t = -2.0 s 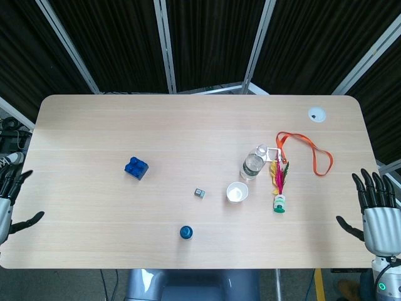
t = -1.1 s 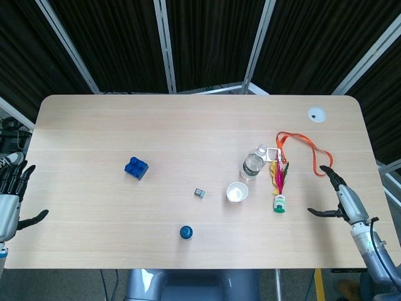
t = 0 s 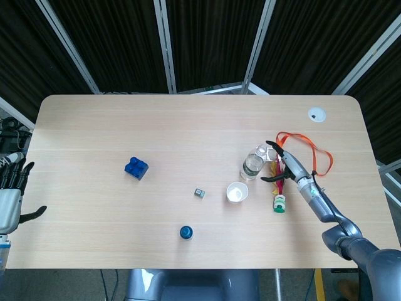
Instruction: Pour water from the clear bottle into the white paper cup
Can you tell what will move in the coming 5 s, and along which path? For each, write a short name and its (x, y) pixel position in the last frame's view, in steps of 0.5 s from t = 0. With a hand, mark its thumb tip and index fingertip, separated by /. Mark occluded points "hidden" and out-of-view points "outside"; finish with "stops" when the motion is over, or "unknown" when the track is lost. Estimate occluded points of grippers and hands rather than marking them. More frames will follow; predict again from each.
clear plastic water bottle: (253, 164) (253, 164) (253, 163) (256, 161) (265, 163) (277, 172) (282, 173) (280, 171) stops
right robot hand: (261, 178)/(266, 142) (248, 174)/(254, 139) (242, 171)/(248, 139) (243, 167)/(247, 149) (254, 170)/(254, 156) (270, 184)/(265, 163) (274, 185)/(268, 163) (270, 182)/(264, 161) stops

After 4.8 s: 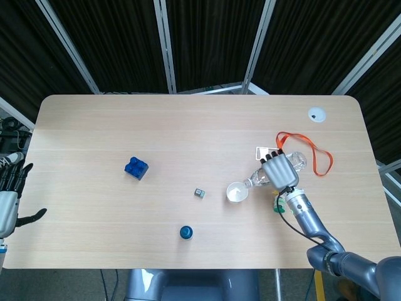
clear plastic water bottle: (278, 170) (279, 168) (279, 169) (270, 164) (258, 161) (252, 162) (252, 165) (253, 168) (257, 173) (258, 176) (259, 177)
right robot hand: (268, 181)/(261, 161) (268, 181)/(261, 160) (268, 181)/(261, 160) (260, 175)/(257, 154) (247, 169)/(248, 152) (239, 166)/(243, 153) (239, 169)/(245, 145) (241, 173)/(249, 136) (245, 178)/(254, 138) (252, 190)/(256, 149) (280, 197)/(283, 156)

